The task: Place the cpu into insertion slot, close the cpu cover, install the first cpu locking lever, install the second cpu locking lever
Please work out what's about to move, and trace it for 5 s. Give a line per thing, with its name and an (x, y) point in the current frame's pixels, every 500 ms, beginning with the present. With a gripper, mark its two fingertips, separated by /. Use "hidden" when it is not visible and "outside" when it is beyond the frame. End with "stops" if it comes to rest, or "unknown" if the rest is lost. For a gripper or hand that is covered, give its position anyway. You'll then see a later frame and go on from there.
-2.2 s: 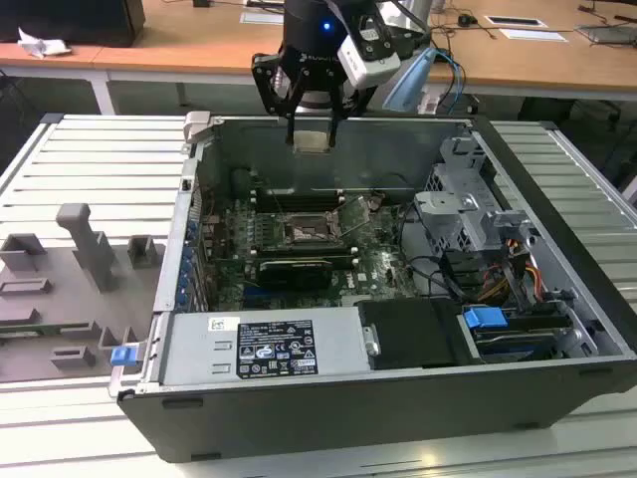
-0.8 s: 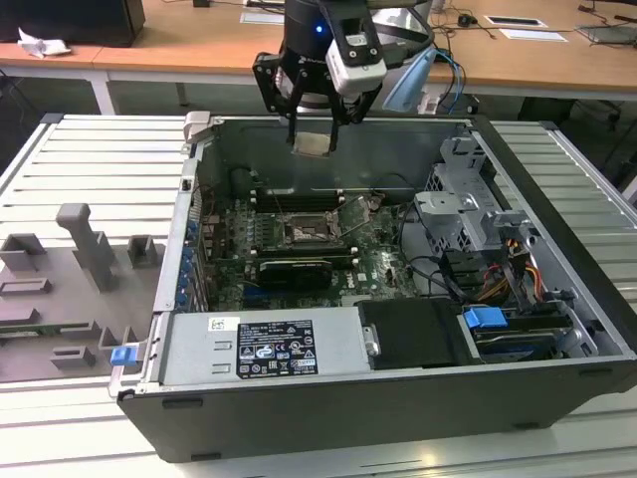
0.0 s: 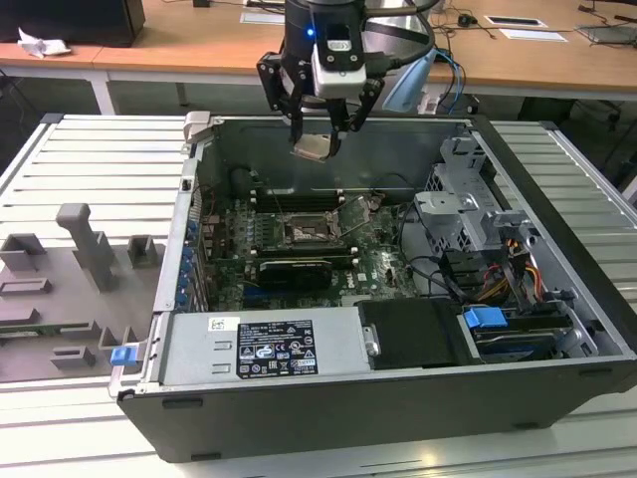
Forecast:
gripper: (332, 155)/(299, 146) (332, 158)/(300, 147) (332, 159)/(301, 148) (332, 160)/(302, 148) (333, 161)/(304, 148) (333, 163)/(305, 148) (333, 164)/(305, 149) (333, 165)/(306, 149) (332, 167)/(310, 150) stops

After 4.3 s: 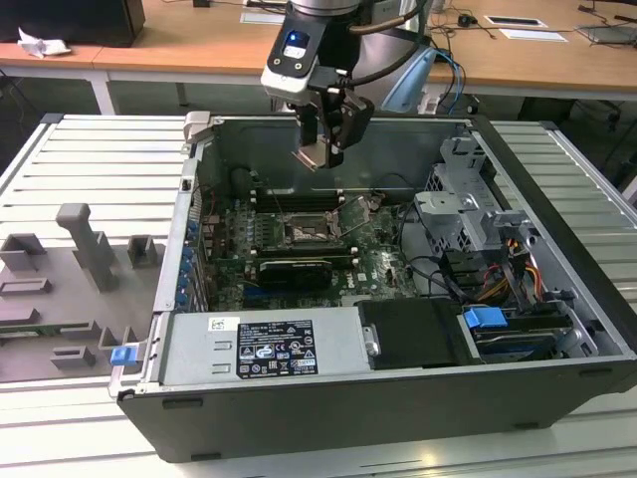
silver square CPU: (316, 155) (316, 157) (316, 159) (317, 161) (317, 163) (317, 165) (317, 167) (317, 169) (315, 173) (315, 177) (314, 183)
gripper: (332, 169)/(311, 151) (331, 170)/(312, 152) (331, 173)/(314, 153) (330, 176)/(315, 156) (329, 178)/(317, 158) (328, 180)/(318, 159) (327, 183)/(318, 161) (325, 185)/(318, 163) (322, 189)/(317, 167) (321, 193)/(317, 172) (321, 199)/(316, 177)

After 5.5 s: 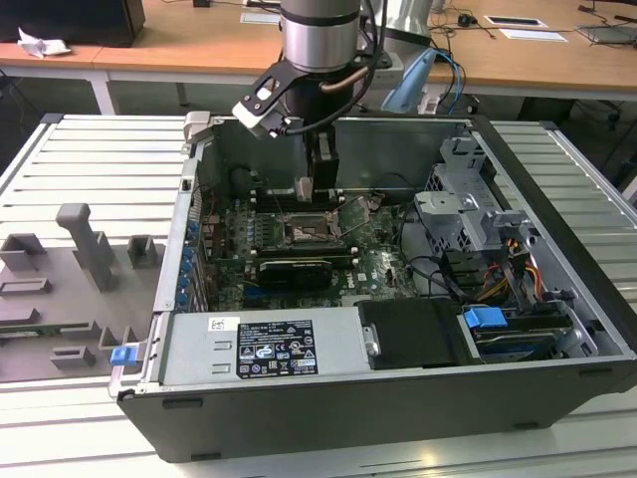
silver square CPU: (314, 189) (313, 196) (313, 203) (312, 208) (311, 212) (311, 215) (311, 219) (310, 222) (310, 225) stops
gripper: (320, 206)/(316, 184) (319, 211)/(315, 189) (318, 218)/(314, 197) (317, 221)/(313, 200) (316, 227)/(312, 206) (315, 231)/(312, 210) (315, 233)/(312, 212) (314, 237)/(311, 216) stops

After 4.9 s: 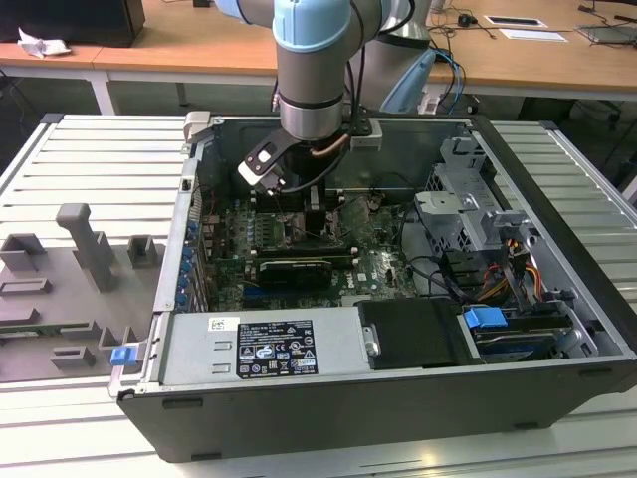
gripper: (313, 241)/(311, 220) (313, 241)/(310, 221) (313, 241)/(311, 221) (313, 243)/(310, 219) (312, 243)/(310, 219) (312, 240)/(310, 216) (312, 235)/(311, 220) (311, 229)/(311, 226) stops

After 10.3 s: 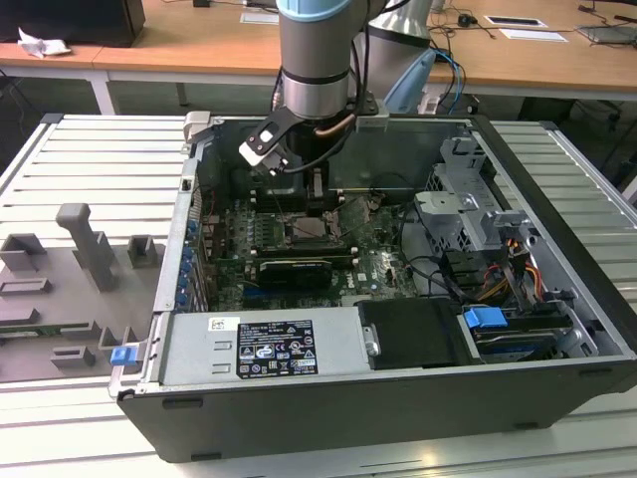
gripper: (315, 219)/(315, 218) (315, 214)/(315, 213) (315, 211)/(315, 210) (316, 208)/(316, 208) (316, 207)/(316, 207) (316, 207)/(316, 207) (316, 207)/(316, 207) (318, 207)/(318, 206) stops

